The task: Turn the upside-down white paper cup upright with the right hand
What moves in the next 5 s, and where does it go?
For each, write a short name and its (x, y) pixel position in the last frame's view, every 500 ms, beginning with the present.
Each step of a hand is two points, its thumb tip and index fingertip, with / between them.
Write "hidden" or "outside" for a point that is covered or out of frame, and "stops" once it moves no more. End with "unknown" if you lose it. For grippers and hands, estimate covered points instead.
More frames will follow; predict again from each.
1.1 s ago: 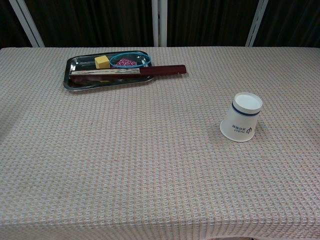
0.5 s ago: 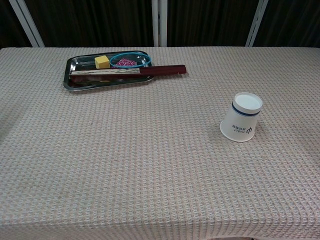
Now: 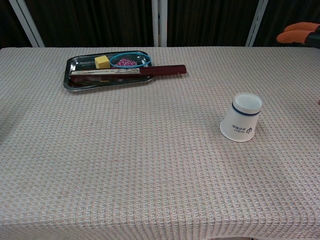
white paper cup: (241, 118) (241, 118) (241, 118) (242, 116) (246, 108) (251, 100) (252, 109) (250, 108) (251, 109) (252, 110) (255, 109)
right robot hand: (319, 103)/(278, 38) (271, 114)/(209, 72) (261, 125)/(206, 94) (258, 123)/(223, 103) (258, 116)/(237, 93) (257, 108)/(251, 86) (258, 116)/(254, 89) (261, 112)/(247, 57) (261, 122)/(228, 73) (257, 129)/(226, 94) (253, 124)/(233, 99)

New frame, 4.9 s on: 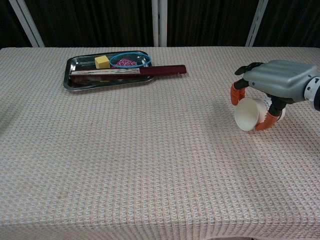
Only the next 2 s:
white paper cup: (258, 113) (243, 92) (235, 86) (236, 105) (242, 109)
right robot hand: (257, 128)/(235, 104) (239, 106)/(226, 78) (233, 83)/(230, 61) (234, 105)/(229, 81) (254, 100)/(249, 41)

